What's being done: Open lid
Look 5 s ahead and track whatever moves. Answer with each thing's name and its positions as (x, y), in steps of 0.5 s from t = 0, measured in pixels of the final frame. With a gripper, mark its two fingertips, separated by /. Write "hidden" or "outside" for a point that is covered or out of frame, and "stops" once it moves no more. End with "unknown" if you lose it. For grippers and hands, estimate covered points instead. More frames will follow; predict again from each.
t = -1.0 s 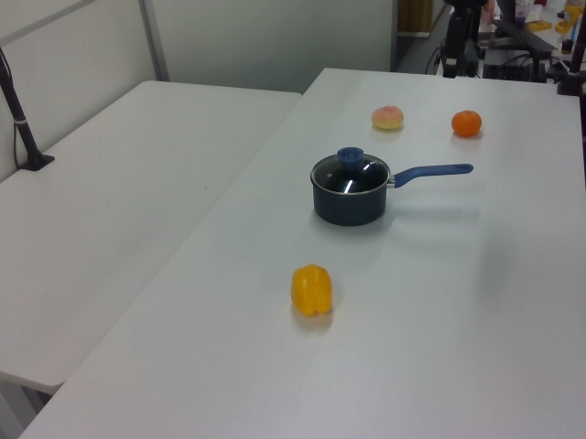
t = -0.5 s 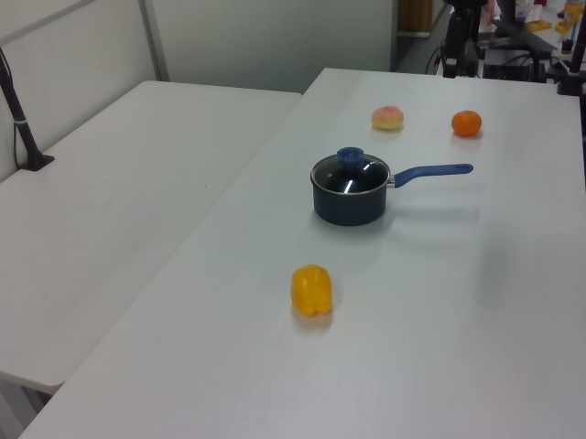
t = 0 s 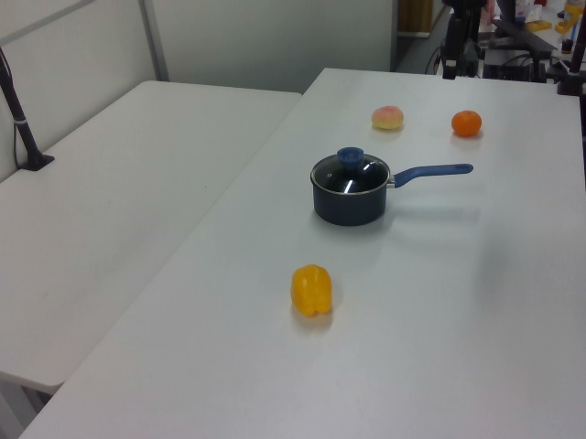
glass pot lid with blue knob: (351, 172) (351, 172) (351, 172) (351, 172) (351, 172) (351, 172) (351, 172) (349, 158) (370, 132) (415, 112) (494, 118)
gripper: (455, 64)/(448, 79) (423, 72)/(415, 88) (388, 97)/(379, 114) (361, 135)/(352, 154) (352, 142)/(344, 163) (350, 148)/(344, 170) (348, 152)/(343, 169) (347, 138)/(341, 155) (366, 112)/(360, 128) (412, 90)/(407, 106) (486, 97)/(484, 112)

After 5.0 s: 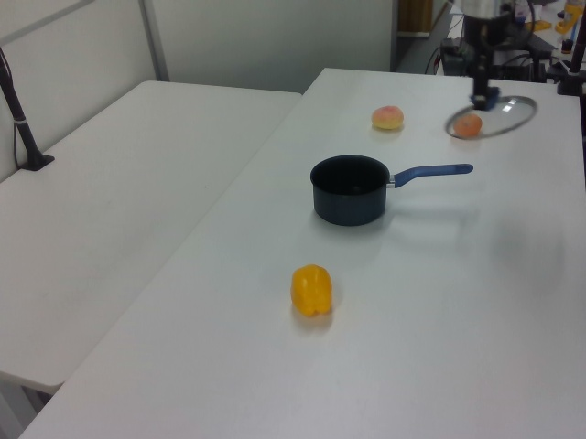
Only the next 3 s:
glass pot lid with blue knob: (492, 115) (527, 158) (509, 194) (484, 212) (481, 217) stops
gripper: (481, 94)/(478, 109) (516, 137)/(516, 153) (498, 175)/(499, 192) (479, 192)/(479, 209) (479, 193)/(479, 211) (482, 179)/(483, 205) (477, 145)/(477, 168)

